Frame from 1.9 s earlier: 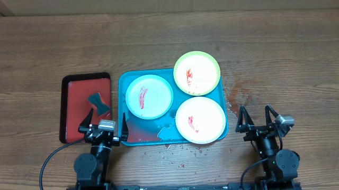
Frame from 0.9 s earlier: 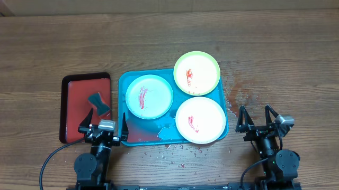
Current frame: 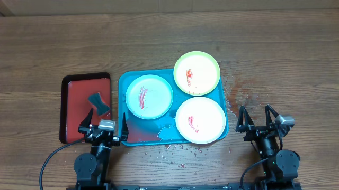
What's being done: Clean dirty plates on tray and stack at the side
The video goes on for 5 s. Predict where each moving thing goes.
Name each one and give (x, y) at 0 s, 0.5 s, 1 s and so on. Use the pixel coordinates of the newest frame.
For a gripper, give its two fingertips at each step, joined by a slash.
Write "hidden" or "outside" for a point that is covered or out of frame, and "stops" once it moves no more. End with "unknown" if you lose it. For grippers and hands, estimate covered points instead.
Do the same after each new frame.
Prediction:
robot's left gripper: (94, 109)/(123, 113) (99, 107)/(128, 114) (98, 108)/(129, 119) (100, 83)/(130, 93) (114, 80)/(135, 83) (80, 88)/(105, 80) (77, 91)/(100, 82) (84, 94)/(102, 88) (92, 98)/(101, 94) (96, 104)/(100, 102) (97, 105)/(100, 104)
robot's right gripper: (242, 106)/(266, 105) (238, 107)/(262, 104) (232, 100)/(255, 92) (222, 76)/(246, 79) (193, 64)/(211, 68) (169, 90)/(178, 91) (173, 92)/(175, 92) (172, 94)/(172, 94) stops

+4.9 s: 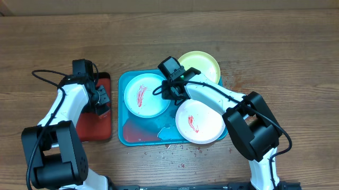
green and pink sponge: (99, 105) (100, 105) (117, 94) (134, 87) (143, 95) (140, 95) (146, 100) (153, 94) (149, 89) (153, 93) (149, 89)
robot's left gripper: (96, 105)/(100, 103) (99, 106)/(100, 106) (104, 77)/(104, 77) (135, 92)/(135, 92) (149, 98)/(149, 99) (139, 90)/(139, 90) (146, 105)/(146, 105) (158, 86)/(158, 86) (132, 91)/(133, 91) (160, 93)/(160, 93) (132, 92)/(132, 92)

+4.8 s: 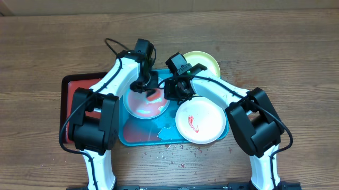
light blue plate: (146, 97) (145, 97) (145, 98) (145, 102) (146, 97) (149, 101) (151, 102) (149, 88) (149, 62) (151, 67) (173, 86)
green and pink sponge: (151, 89) (147, 88) (144, 88) (136, 101) (150, 87) (134, 78) (113, 73) (85, 76) (90, 71) (94, 67) (95, 69)
robot's left gripper: (146, 89)/(146, 89) (144, 101)/(144, 101) (140, 88)/(140, 88) (138, 104)/(138, 104) (148, 85)/(148, 85) (128, 84)/(128, 84) (108, 67)/(108, 67) (78, 72)/(78, 72) (88, 67)/(88, 67) (90, 65)/(90, 65) (91, 68)/(91, 68)
robot's right gripper: (170, 97)/(170, 97) (169, 98)/(170, 98) (169, 98)/(169, 98) (169, 99)/(169, 99) (169, 98)/(169, 98) (170, 99)/(170, 99) (174, 99)/(174, 99) (178, 86)/(178, 86) (179, 72)/(179, 72) (175, 76)/(175, 76) (189, 90)/(189, 90)

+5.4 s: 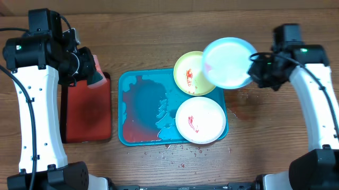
light blue plate: (229, 63) (244, 88) (249, 98) stops
white plate: (200, 120) (200, 120) (200, 120) (200, 120) (190, 119) (174, 118) (163, 113) (160, 111) (158, 107) (155, 111) (155, 111)
green and pink sponge: (96, 73) (105, 71) (109, 70) (109, 71) (111, 71) (113, 72) (118, 84) (128, 89) (134, 97) (145, 109) (152, 115)
robot's left gripper: (93, 71)/(93, 71) (104, 69)/(105, 69) (105, 68)/(106, 68) (107, 69)/(107, 69) (107, 69)/(107, 69) (110, 70)/(110, 70) (116, 81)/(116, 81) (128, 86)/(128, 86) (135, 94)/(135, 94) (143, 110)/(143, 110) (156, 120)/(156, 120)
robot's right gripper: (253, 78)/(253, 78) (268, 112)/(268, 112) (256, 109)/(262, 115) (225, 118)/(232, 121) (222, 124)/(223, 125) (200, 123)/(200, 123) (181, 120)/(184, 121) (183, 107)/(187, 108) (181, 110)/(181, 110) (179, 113)/(179, 113) (179, 113)/(179, 113)

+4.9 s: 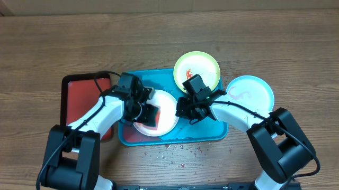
white plate: (155, 112) (154, 109) (155, 109) (155, 108) (154, 110) (154, 108) (154, 108) (155, 108) (156, 105) stops
green and pink sponge: (151, 116) (153, 113) (150, 107) (147, 102) (156, 113) (150, 107) (147, 103) (147, 101) (148, 96) stops
robot's left gripper: (153, 119)/(153, 119) (137, 110)/(137, 110) (152, 100)/(152, 100) (144, 102)/(144, 102) (146, 111)/(146, 111) (150, 103)/(150, 103) (144, 101)/(145, 101) (148, 104)/(148, 104) (144, 94)/(144, 94) (164, 111)/(165, 111) (145, 98)/(145, 98)

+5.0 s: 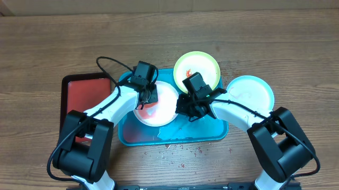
white plate: (156, 103) (155, 106) (155, 108) (155, 109) (160, 103) (166, 94) (171, 77) (172, 71) (163, 104) (212, 82) (252, 81)
green and pink sponge: (150, 97) (143, 85) (136, 73) (129, 65) (121, 68) (115, 70) (113, 70) (113, 70) (113, 72) stops
robot's left gripper: (145, 98)/(145, 98) (154, 128)/(154, 128) (155, 88)/(155, 88) (127, 65)/(127, 65) (123, 70)/(123, 70) (111, 69)/(111, 69) (112, 69)/(112, 69) (112, 69)/(112, 69) (111, 72)/(112, 72) stops
robot's right gripper: (179, 110)/(179, 110) (178, 113)/(178, 113) (179, 113)/(179, 113) (176, 112)/(179, 113) (184, 113)/(184, 113) (195, 96)/(195, 96) (197, 86)/(197, 86) (198, 83)/(198, 83) (190, 103)/(190, 103) (221, 83)/(221, 83) (275, 99)/(275, 99)

